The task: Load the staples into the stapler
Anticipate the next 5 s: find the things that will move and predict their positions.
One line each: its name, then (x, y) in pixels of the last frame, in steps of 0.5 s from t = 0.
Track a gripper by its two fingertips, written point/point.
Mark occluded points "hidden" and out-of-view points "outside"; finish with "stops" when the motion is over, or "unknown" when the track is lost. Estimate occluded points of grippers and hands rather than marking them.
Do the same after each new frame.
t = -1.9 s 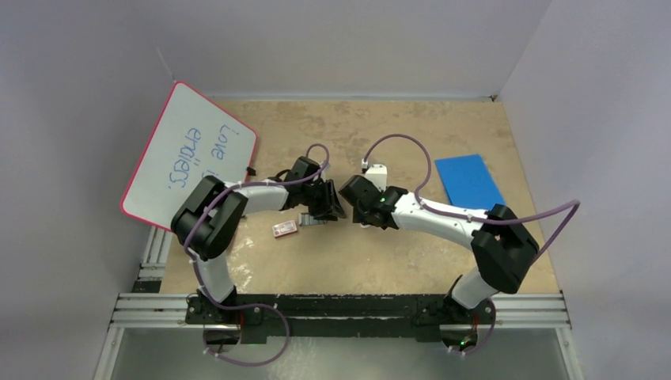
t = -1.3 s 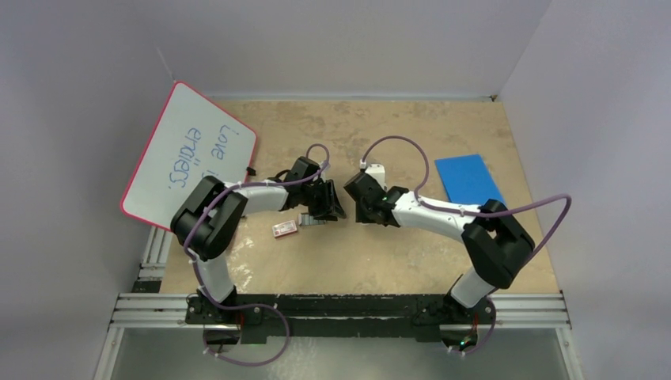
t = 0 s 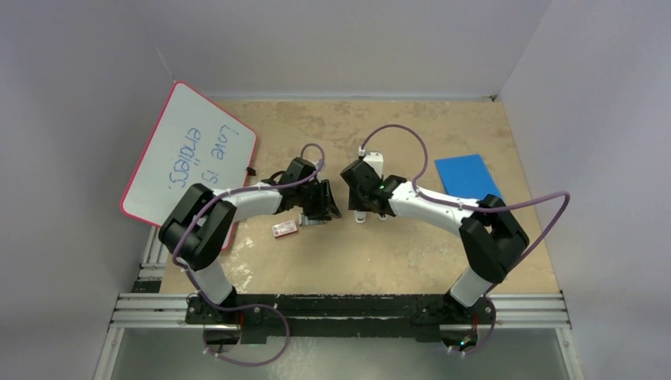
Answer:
long white stapler: (360, 206) hidden hidden (345, 191) stops
small white stapler: (383, 203) (383, 203) (383, 203) (383, 203) (383, 203) (383, 203) (383, 203) (383, 203) (385, 209) (379, 214) (378, 215)
robot's left gripper: (332, 217)/(340, 215) (330, 219)/(339, 217) (328, 218)/(336, 216) (322, 212)/(331, 210) (318, 211)/(327, 209) (318, 208)/(330, 206) (325, 214)/(341, 213) (340, 227)/(352, 226) (356, 231)/(363, 230) (368, 235)/(371, 234) (370, 229)/(372, 228)
robot's right gripper: (355, 202)/(368, 203) (357, 213)/(365, 213) (349, 205)/(357, 205) (343, 198)/(352, 198) (339, 190)/(355, 190) (369, 158)/(389, 162) (375, 183)/(391, 184) (383, 191)/(389, 191) (384, 195)/(390, 196) (378, 200)/(384, 201) (375, 202)/(381, 203)

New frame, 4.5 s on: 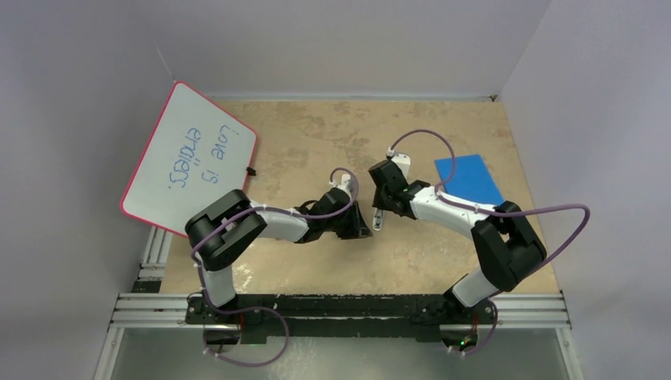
robot's left gripper: (368, 234)/(371, 233) (370, 229)/(372, 228) (371, 228)/(372, 228) (371, 228)/(372, 228) (371, 228)/(373, 228) (371, 228)/(373, 228) (365, 227)/(369, 226) (355, 226)/(358, 225) (353, 225)/(357, 225) (338, 210)/(353, 210) (265, 189)/(292, 194)
robot's right gripper: (378, 200)/(384, 201) (375, 202)/(381, 203) (370, 195)/(386, 198) (377, 192)/(382, 193) (378, 200)/(383, 201) (376, 209)/(382, 209) (377, 213)/(383, 213) (378, 220)/(381, 220) (377, 217)/(382, 218) (382, 194)/(396, 198) (394, 164)/(422, 171)

